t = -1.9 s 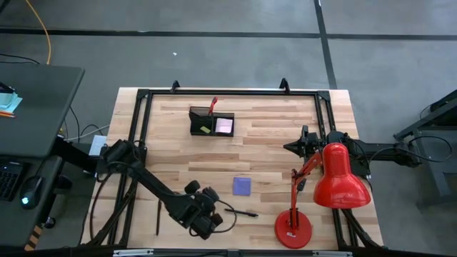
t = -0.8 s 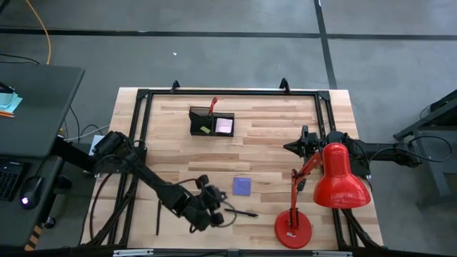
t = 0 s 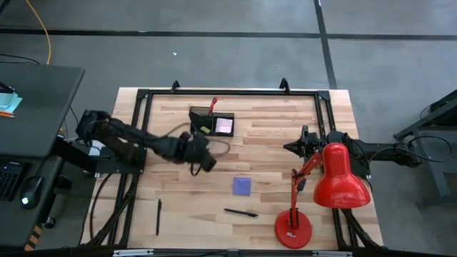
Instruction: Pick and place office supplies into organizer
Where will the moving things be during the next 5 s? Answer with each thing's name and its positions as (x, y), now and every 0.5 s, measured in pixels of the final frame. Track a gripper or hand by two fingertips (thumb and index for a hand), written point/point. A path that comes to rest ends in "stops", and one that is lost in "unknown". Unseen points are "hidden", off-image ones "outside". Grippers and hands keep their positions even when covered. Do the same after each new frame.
robot's left gripper: (206, 147)/(207, 148) (202, 130)/(203, 131) (201, 128)/(203, 129) (203, 125)/(206, 128) (204, 129)/(210, 135) (216, 151)/(217, 159) (224, 173)/(223, 181) (236, 194)/(234, 202) (242, 201)/(239, 209) (248, 208)/(244, 216) (250, 209)/(247, 217)

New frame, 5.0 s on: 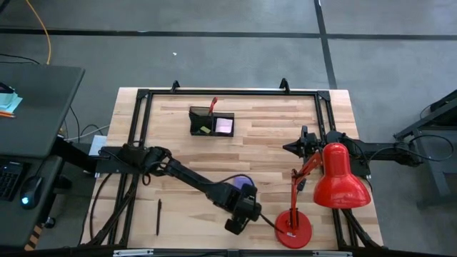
black pen: hidden hidden hidden hidden hidden hidden (246, 205) (241, 206) (224, 181) (215, 144) (207, 105)
robot's left gripper: (250, 209)/(247, 217) (246, 207)/(242, 215) (243, 206)/(240, 214) (242, 208)/(241, 211) (244, 207)/(243, 208) (245, 203)/(245, 203) (246, 201)/(246, 201) (245, 206)/(245, 206) (229, 182)/(229, 183) (218, 138)/(218, 138) (208, 103)/(209, 104)

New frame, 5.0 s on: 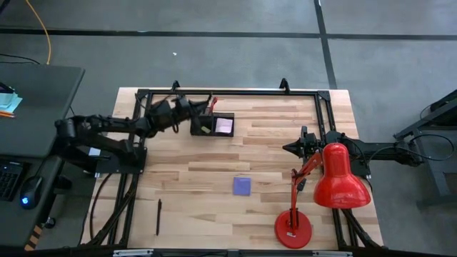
black pen: (207, 105) (202, 106) (202, 108) (206, 108) (206, 109) (207, 109) (206, 109) (204, 111) (201, 114) stops
human hand: outside (176, 256)/(170, 253) (176, 256)/(170, 253) (180, 256)/(176, 250) (179, 255)/(175, 248) (179, 255)/(174, 246) (180, 254)/(177, 244) (182, 254)/(178, 244) (183, 255)/(180, 245) outside outside
robot's left gripper: (208, 103)/(209, 104) (202, 101)/(203, 101) (203, 103)/(203, 104) (208, 106)/(208, 106) (207, 105)/(209, 109) (207, 101)/(209, 105) (210, 97)/(213, 101) (211, 99)/(211, 99) (212, 100)/(213, 101) (210, 105)/(211, 108) (215, 127)/(214, 132)

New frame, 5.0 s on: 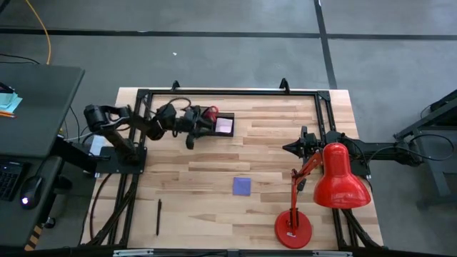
robot's left gripper: (215, 127)/(214, 132) (214, 141)/(214, 146) (203, 163)/(202, 169) (190, 188)/(187, 193) (205, 181)/(204, 186) (231, 183)/(230, 188) (245, 183)/(241, 201) (239, 180)/(236, 199) (243, 176)/(246, 194) (244, 180)/(241, 199) (241, 179)/(238, 198)

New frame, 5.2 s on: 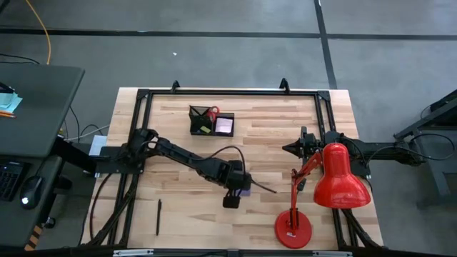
robot's left gripper: (242, 178)/(240, 196) (243, 177)/(242, 194) (242, 178)/(241, 195) (243, 180)/(241, 198) (242, 180)/(241, 197) (242, 181)/(241, 195) (243, 180)/(242, 192) (243, 178)/(242, 191) (243, 176)/(243, 189) (241, 175)/(241, 188) (238, 159)/(237, 173)

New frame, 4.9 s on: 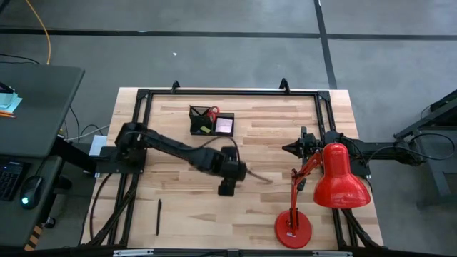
purple sticky note pad: hidden (243, 137) (240, 123) (238, 120) (234, 116) (233, 114) hidden hidden hidden hidden hidden
robot's left gripper: (236, 164)/(235, 178) (241, 136)/(248, 145) (239, 122)/(249, 127) (237, 119)/(247, 123) (235, 111)/(246, 115) (232, 106)/(244, 110) (230, 113)/(241, 117) (227, 119)/(238, 122) (229, 118)/(237, 128) (222, 114)/(224, 126) (226, 111)/(225, 123)

